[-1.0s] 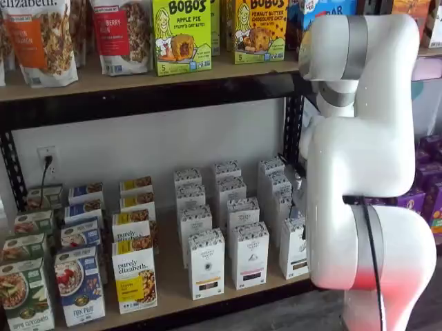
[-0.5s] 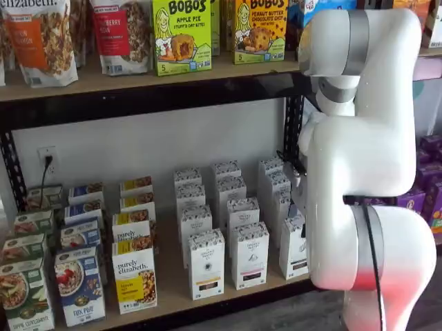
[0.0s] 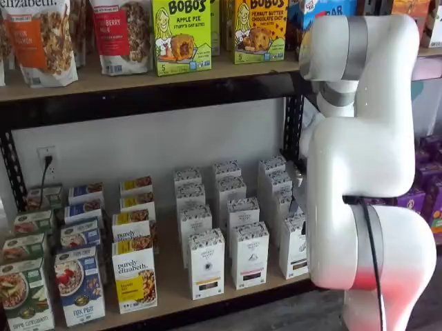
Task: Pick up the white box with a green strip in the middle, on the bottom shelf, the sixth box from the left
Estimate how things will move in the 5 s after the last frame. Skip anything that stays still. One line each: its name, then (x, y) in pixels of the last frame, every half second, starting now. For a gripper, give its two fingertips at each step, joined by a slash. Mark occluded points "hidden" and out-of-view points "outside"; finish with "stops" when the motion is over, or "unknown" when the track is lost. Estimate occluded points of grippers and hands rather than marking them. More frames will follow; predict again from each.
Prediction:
robot gripper: (305, 234)/(292, 213) (304, 232)/(292, 210) (305, 231)/(293, 210) (304, 234)/(293, 213) (304, 236)/(292, 217) (305, 238)/(294, 221) (304, 239)/(294, 223) (304, 238)/(296, 225) (304, 239)/(297, 227) (305, 242)/(298, 229) (307, 245)/(299, 232)

